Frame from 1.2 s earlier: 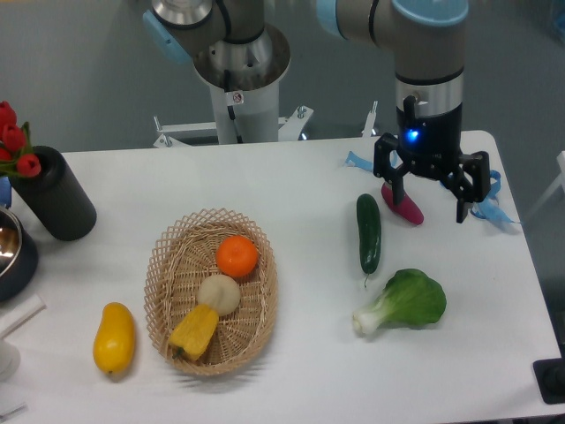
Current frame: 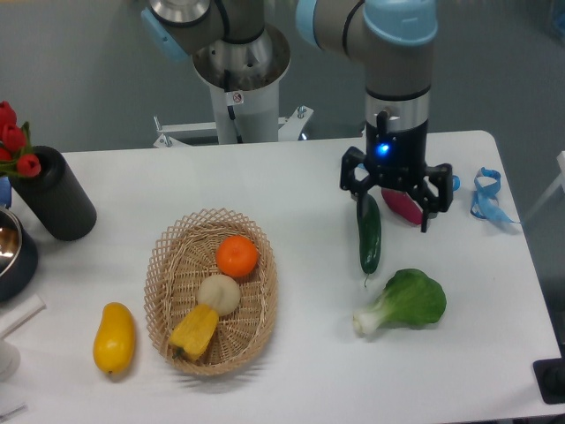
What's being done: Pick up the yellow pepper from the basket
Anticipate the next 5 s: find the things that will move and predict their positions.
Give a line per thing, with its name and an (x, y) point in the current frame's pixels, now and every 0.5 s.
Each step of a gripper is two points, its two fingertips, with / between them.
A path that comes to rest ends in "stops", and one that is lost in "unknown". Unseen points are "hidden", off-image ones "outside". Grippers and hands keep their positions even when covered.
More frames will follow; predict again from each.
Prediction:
gripper: (419, 230)/(361, 217) (356, 260)/(301, 246) (281, 303)/(227, 285) (241, 320)/(190, 299) (224, 333)/(175, 310) (221, 339)/(174, 315) (224, 338)/(178, 314) (221, 336)/(176, 313) (219, 339)/(175, 315) (213, 339)/(177, 319) (204, 335)/(185, 325)

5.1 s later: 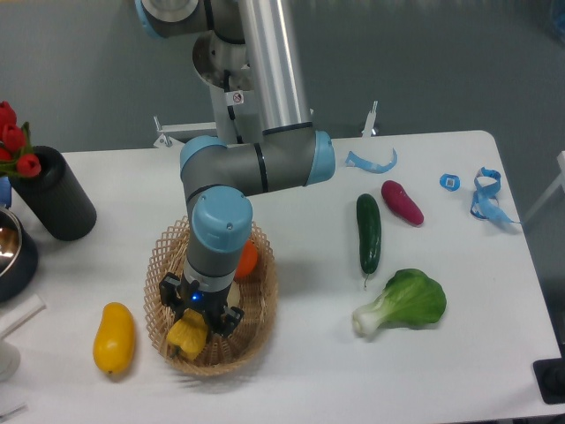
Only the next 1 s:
yellow pepper: (190, 331) (227, 322) (265, 313)
gripper: (203, 335)/(185, 325) (220, 330)/(202, 321) (312, 307)/(290, 300)

